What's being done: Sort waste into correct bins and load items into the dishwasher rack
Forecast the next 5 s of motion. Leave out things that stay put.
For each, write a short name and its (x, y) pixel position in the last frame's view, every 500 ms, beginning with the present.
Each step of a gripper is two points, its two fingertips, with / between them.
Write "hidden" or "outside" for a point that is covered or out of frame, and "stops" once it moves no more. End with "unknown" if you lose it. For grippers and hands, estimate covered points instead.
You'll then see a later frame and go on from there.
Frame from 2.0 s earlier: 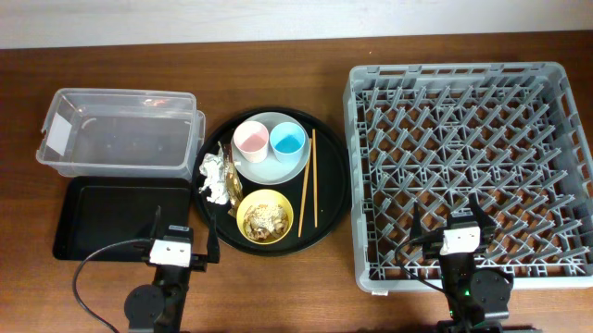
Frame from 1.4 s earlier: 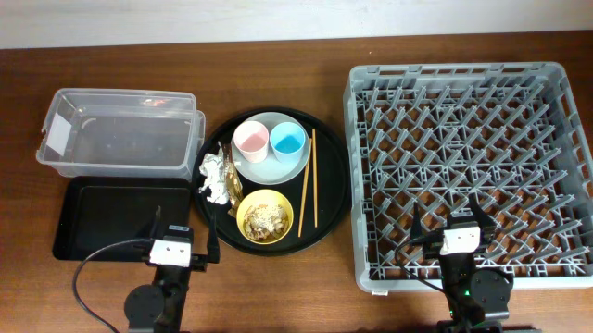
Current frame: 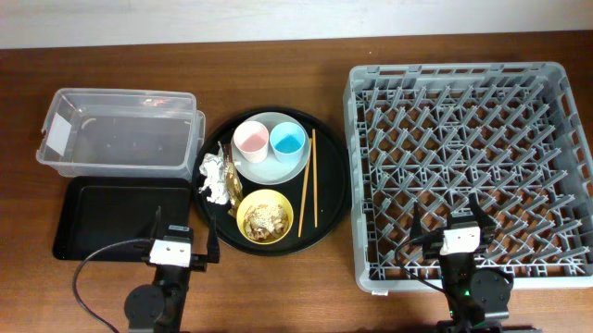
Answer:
gold foil wrapper: (233, 180) (233, 180) (233, 180) (233, 180) (233, 180) (233, 180) (233, 180) (221, 160) (208, 135) (145, 114) (142, 125)
robot's left gripper: (162, 208)/(213, 214) (167, 207)/(217, 216) (181, 202)/(232, 224) (210, 201)/(216, 200) (217, 175)/(238, 170) (221, 185)/(242, 180) (217, 180)/(235, 177) (224, 194)/(236, 192) (226, 162)/(226, 162) (137, 131)/(140, 130) (189, 164)/(212, 156)

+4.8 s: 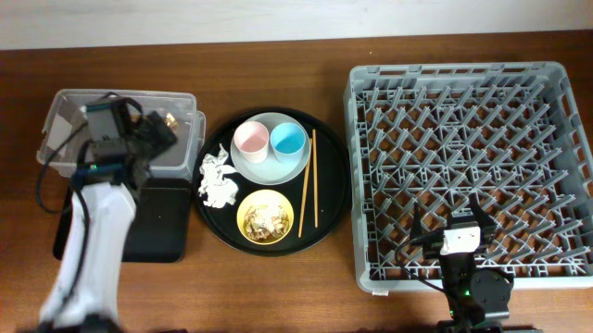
crumpled white napkin: (218, 179) (218, 179) (218, 179) (218, 179) (218, 179) (219, 176) (222, 173) (229, 172) stops
robot's left gripper: (126, 148)/(161, 124) (201, 187)/(238, 189) (205, 176)/(232, 185) (214, 166)/(237, 187) (210, 169)/(234, 192) (225, 189)/(225, 189) (217, 164)/(222, 168) (204, 157)/(234, 175) (234, 167)/(245, 169) (235, 163)/(235, 163) (225, 166)/(251, 168)

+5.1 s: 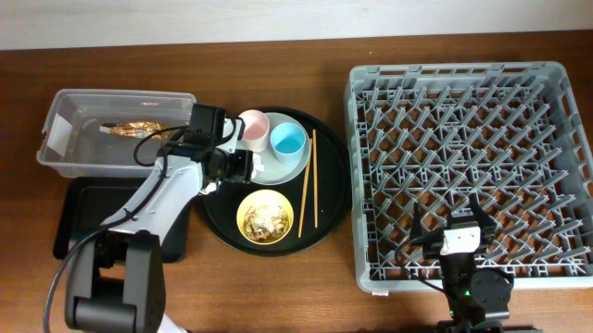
crumpled white napkin: (232, 172) (232, 172) (224, 180) (221, 183) (221, 183) hidden (176, 109) (119, 113) (146, 148) (160, 144) (157, 148)
robot's left gripper: (226, 166)/(252, 167) (240, 172)/(240, 172) (218, 176)/(218, 176) (198, 166)/(238, 177) (214, 161)/(240, 189) (210, 173)/(230, 194) (221, 140)/(221, 140) (123, 127)/(123, 127) (151, 156)/(151, 156) (155, 137)/(169, 128) (70, 146)/(91, 128)

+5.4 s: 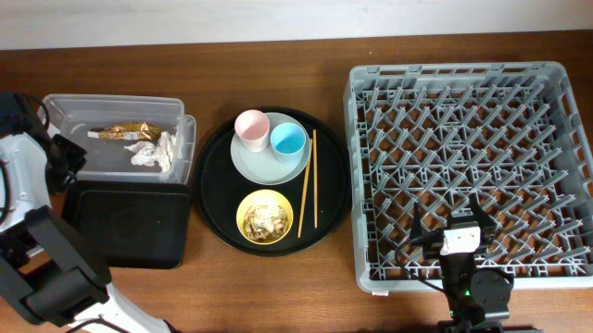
gold foil wrapper: (126, 132) (127, 130) (135, 126) stops
crumpled white napkin: (154, 151) (156, 151) (163, 145) (165, 143) (165, 142) hidden hidden hidden (165, 142) stops
robot's left gripper: (69, 182)/(78, 171) (97, 176)/(106, 165) (110, 172)/(115, 165) (114, 176)/(129, 152) (129, 150)/(168, 121) (268, 168)/(317, 182) (304, 182)/(351, 208) (256, 187)/(312, 194) (276, 223)/(306, 227) (287, 225)/(298, 227) (287, 223)/(295, 224)

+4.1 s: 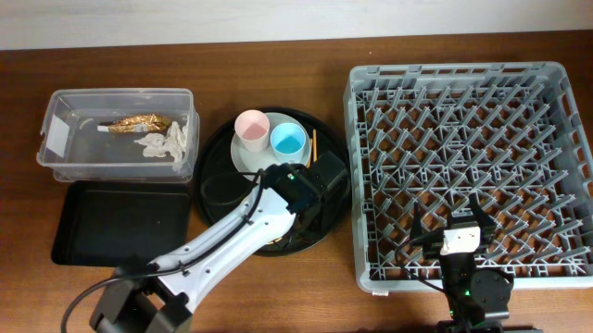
yellow bowl: (265, 216) (265, 216) (265, 216) (264, 218) (263, 220) (220, 200) (163, 202) (130, 202) (129, 201) (145, 199) (181, 200)
food scraps: hidden hidden hidden hidden hidden (207, 203) (157, 220) (128, 235) (137, 237) stops
robot's left gripper: (281, 227)/(302, 229) (288, 223)/(298, 224) (289, 222)/(296, 223) (289, 225)/(294, 226) (290, 226)/(290, 226) (259, 191)/(259, 191) (148, 193)/(148, 193) (126, 188)/(126, 188) (108, 193)/(108, 193) (124, 187)/(124, 187) (263, 201)/(263, 201)

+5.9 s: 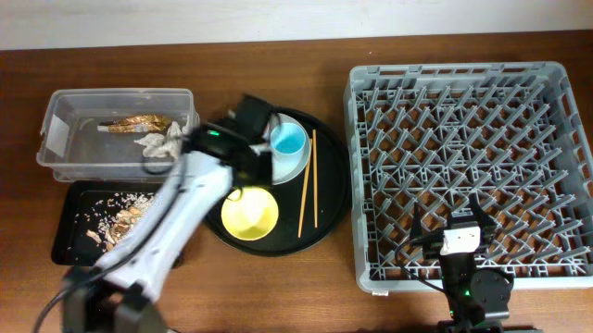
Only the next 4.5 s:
blue cup: (287, 142) (287, 142) (287, 142) (287, 142) hidden hidden hidden hidden (362, 75) (354, 98)
robot's left gripper: (239, 177)/(264, 175) (141, 185)/(192, 163) stops
robot's right gripper: (417, 204)/(467, 197) (412, 201)/(463, 190) (411, 177)/(461, 166) (335, 131)/(343, 131) (262, 157)/(269, 152) (266, 149)/(274, 142) (274, 155)/(282, 148) (282, 153)/(282, 153) (366, 70)/(366, 70) (361, 99)/(361, 99)

